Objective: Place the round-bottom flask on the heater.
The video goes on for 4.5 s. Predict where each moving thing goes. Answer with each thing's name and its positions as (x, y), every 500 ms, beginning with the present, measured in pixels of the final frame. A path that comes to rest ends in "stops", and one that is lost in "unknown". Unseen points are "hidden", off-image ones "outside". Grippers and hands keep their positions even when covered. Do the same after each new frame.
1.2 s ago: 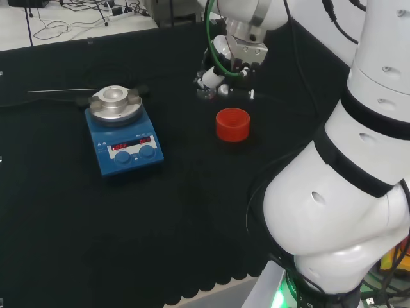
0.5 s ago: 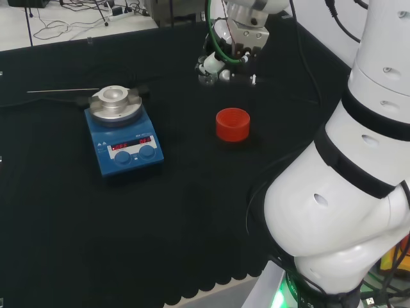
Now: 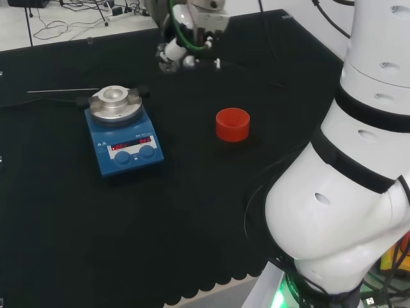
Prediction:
round-bottom glass flask: (167, 62) (143, 67) (130, 73) (122, 77) (115, 79) (111, 82) (111, 86) (111, 89) stops
robot's hand: (159, 51) (133, 57) (120, 63) (111, 67) (103, 69) (98, 73) (96, 78) (99, 78) (95, 70) (93, 67)

